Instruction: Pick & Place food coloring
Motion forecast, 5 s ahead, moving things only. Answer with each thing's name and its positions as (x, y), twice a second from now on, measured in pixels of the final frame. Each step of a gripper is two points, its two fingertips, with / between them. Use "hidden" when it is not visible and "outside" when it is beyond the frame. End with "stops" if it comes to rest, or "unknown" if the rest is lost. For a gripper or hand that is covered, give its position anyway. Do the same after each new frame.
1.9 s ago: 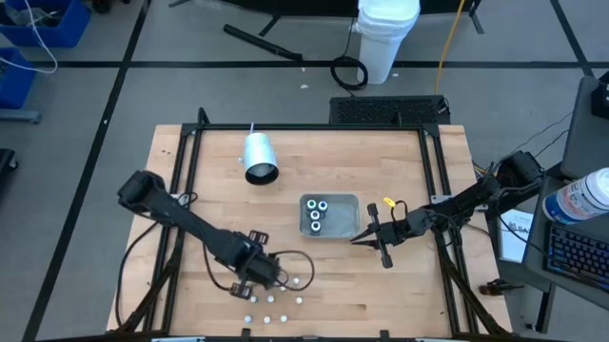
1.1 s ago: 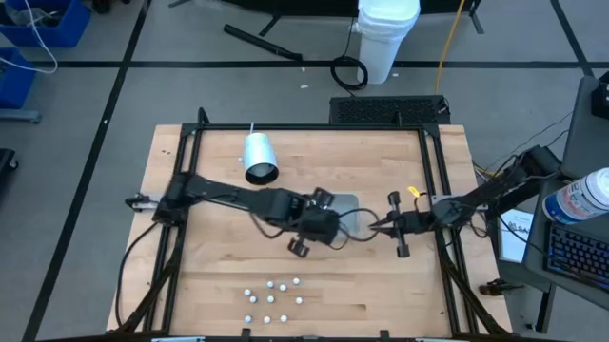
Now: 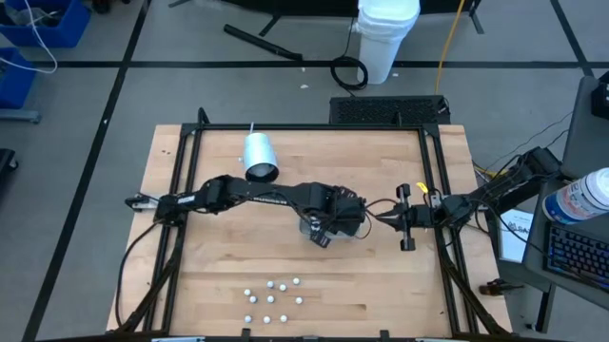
robot's left gripper: (341, 218)/(338, 222) (340, 219)/(337, 223) (340, 222)/(337, 225) (336, 221)/(334, 224) (335, 221)/(332, 225) (335, 219)/(331, 225) (328, 233)/(324, 240) (277, 277)/(277, 278) (270, 243)/(270, 244) (266, 235)/(266, 235) (267, 228)/(267, 230)

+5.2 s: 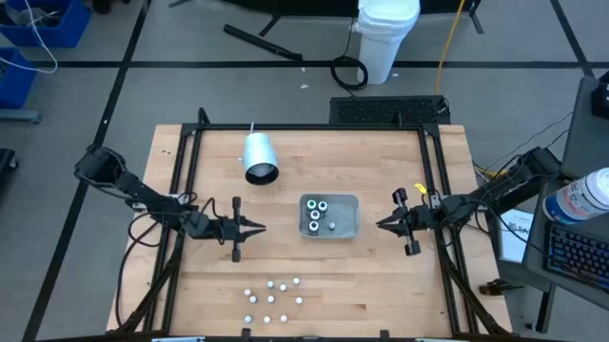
robot's right gripper: (377, 226)/(377, 225) (366, 246)/(366, 246) (320, 263)/(320, 263) (284, 278)/(284, 278) (282, 299)/(281, 299) (297, 302)/(288, 294) (294, 295)/(286, 286) (294, 288)/(287, 279) (297, 287)/(291, 279) stops

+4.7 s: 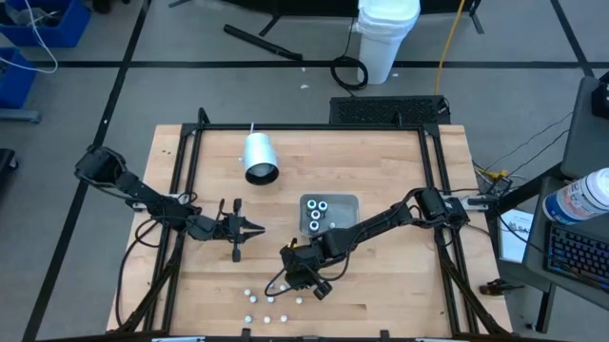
robot's right gripper: (296, 285)/(293, 281) (295, 285)/(293, 282) (307, 251)/(305, 247) (327, 220)/(327, 217) (338, 206)/(339, 203) (334, 213)/(335, 210) (333, 209)/(334, 207) (332, 213)/(333, 210) (329, 212)/(330, 207) (332, 209)/(334, 202) (345, 224)/(345, 220)

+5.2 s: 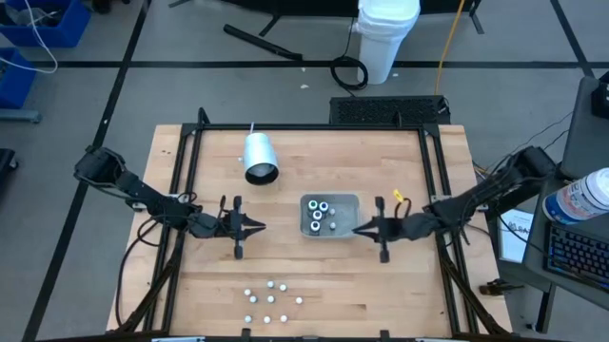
robot's left gripper: (267, 226)/(267, 228) (268, 219)/(268, 221) (268, 219)/(269, 222) (268, 219)/(269, 222) (274, 242)/(274, 244) (264, 253)/(264, 256) (250, 284)/(250, 287) (246, 289)/(243, 302) (251, 291)/(246, 305) (252, 290)/(247, 304) (246, 284)/(242, 297)
robot's right gripper: (352, 231)/(352, 231) (363, 230)/(363, 230) stops

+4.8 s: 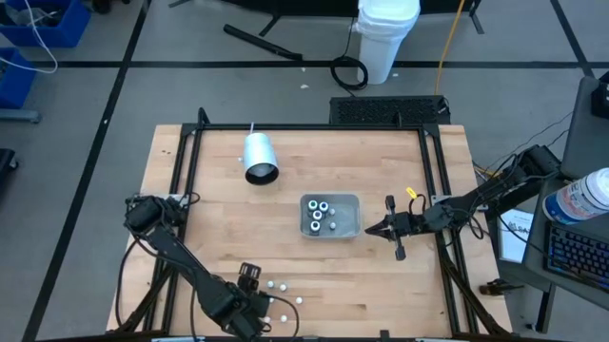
robot's left gripper: (251, 288)/(247, 301) (247, 286)/(242, 299) (251, 285)/(247, 298) (252, 286)/(248, 299) (250, 289)/(246, 299) (249, 292)/(247, 296) (243, 290)/(243, 290) (244, 289)/(244, 290) (239, 281)/(236, 293) (234, 282)/(231, 298) (233, 281)/(230, 294)

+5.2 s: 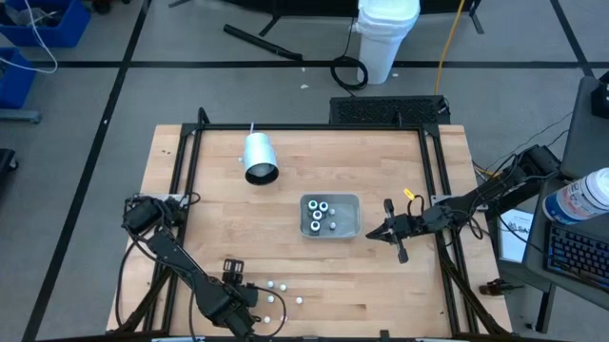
robot's left gripper: (233, 281)/(230, 293) (234, 285)/(232, 294) (234, 285)/(231, 293) (232, 288)/(229, 296) (232, 288)/(230, 297) (232, 289)/(231, 295) (234, 291)/(233, 298) (249, 278)/(248, 284) (271, 257)/(269, 263) (310, 232)/(309, 239) (333, 230)/(332, 236)

